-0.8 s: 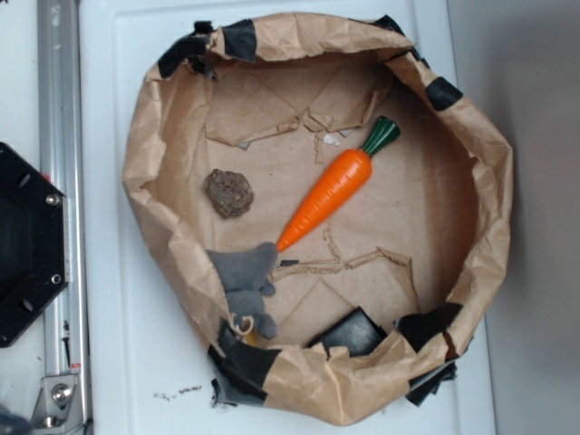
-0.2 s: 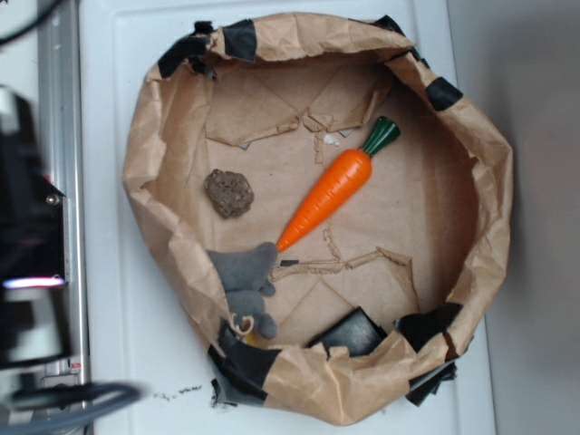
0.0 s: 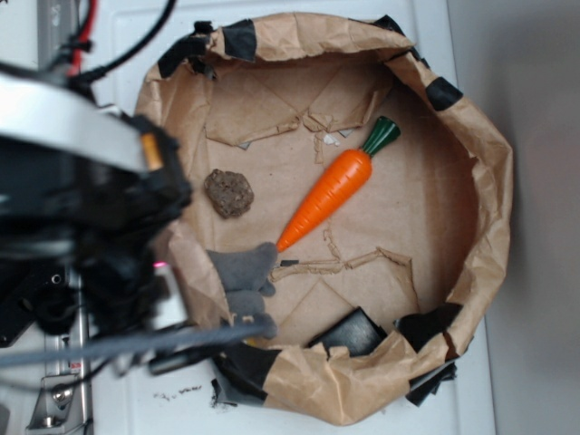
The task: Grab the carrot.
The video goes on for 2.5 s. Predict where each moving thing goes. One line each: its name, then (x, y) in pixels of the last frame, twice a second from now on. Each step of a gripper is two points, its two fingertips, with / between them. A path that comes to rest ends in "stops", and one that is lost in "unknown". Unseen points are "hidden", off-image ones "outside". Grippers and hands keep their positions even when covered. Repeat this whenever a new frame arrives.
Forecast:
orange toy carrot: (336, 184) (336, 184) (339, 187) (345, 194) (346, 189) (340, 164)
black robot gripper: (101, 205)/(124, 292) (233, 169)/(265, 241) (318, 153)/(351, 212) (332, 169)/(356, 215) (338, 167)/(355, 210) (333, 139)/(345, 191)

